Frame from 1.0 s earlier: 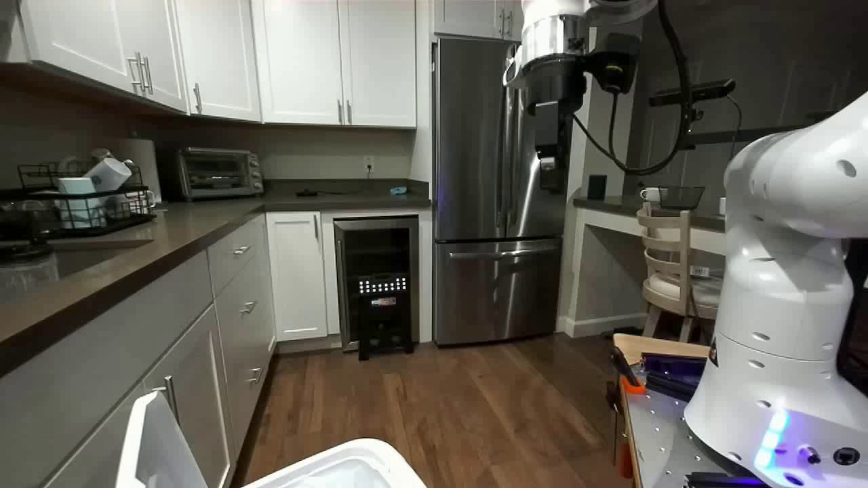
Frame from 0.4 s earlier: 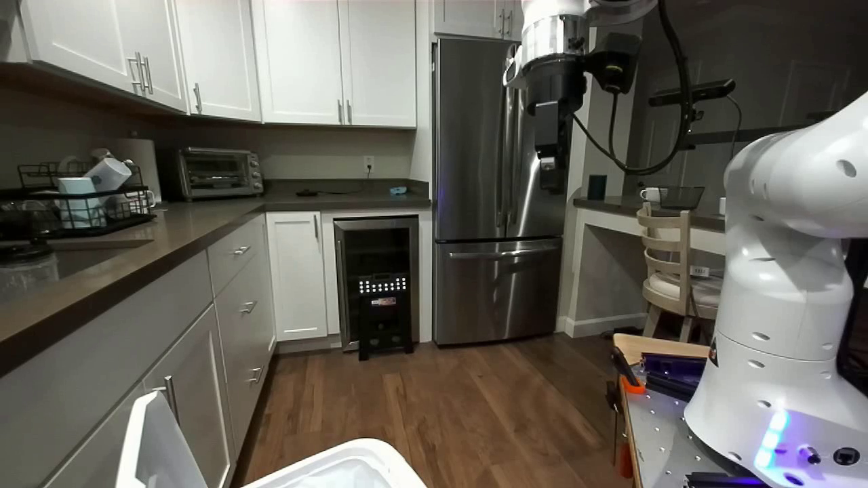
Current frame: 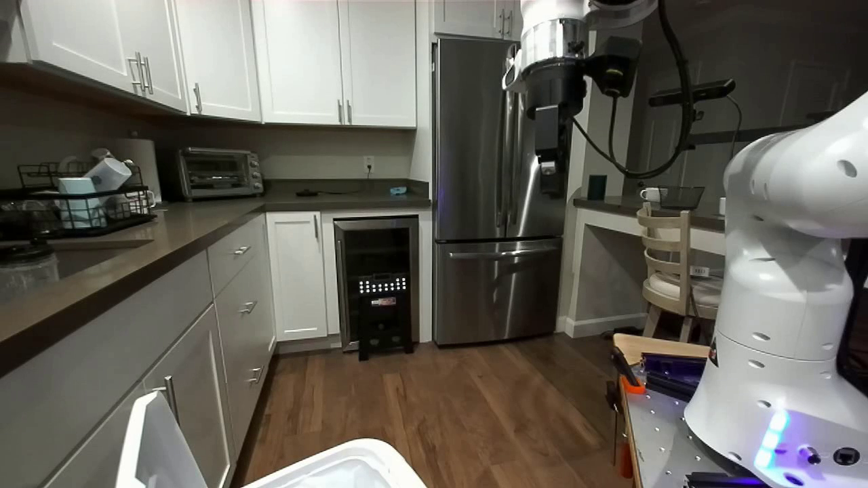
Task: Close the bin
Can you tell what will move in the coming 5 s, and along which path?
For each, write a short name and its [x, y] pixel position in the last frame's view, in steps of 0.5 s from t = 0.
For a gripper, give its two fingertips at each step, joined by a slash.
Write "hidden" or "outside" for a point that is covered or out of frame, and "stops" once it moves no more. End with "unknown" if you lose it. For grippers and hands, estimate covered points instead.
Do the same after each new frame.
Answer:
white bin lid: [163, 464] [163, 464] [163, 464] [163, 464] [163, 464] [163, 464] [163, 464] [163, 464] [163, 464] [193, 459] [245, 455]
gripper: [558, 200]/[550, 196] [504, 256]/[499, 261] [446, 314]/[444, 324] [320, 367]/[308, 390] [226, 397]/[208, 429] [158, 399]/[131, 434] [143, 444]/outside [119, 433]/[90, 478] [97, 465]/outside outside [222, 475]/[223, 479]

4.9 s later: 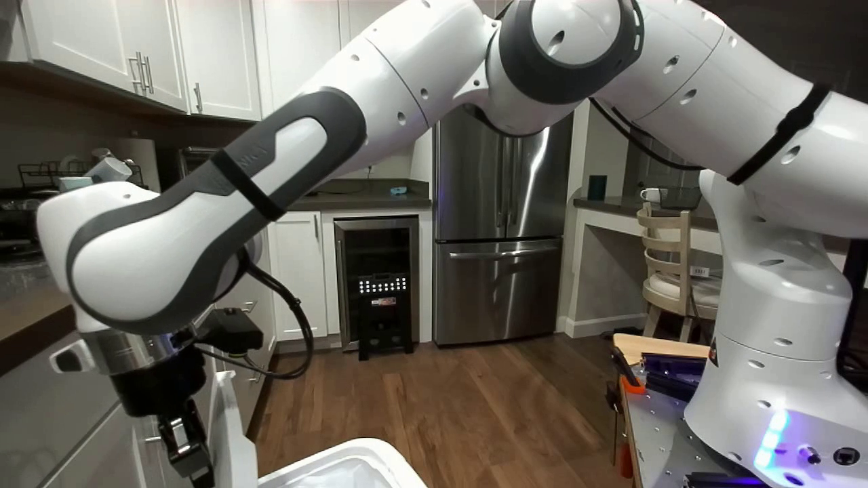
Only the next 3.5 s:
white bin lid: [233, 454] [276, 457] [311, 462] [330, 472] [337, 480] stops
gripper: [208, 483]/[209, 486] [262, 461]/[263, 464] [303, 466]/[304, 469] outside outside outside outside outside

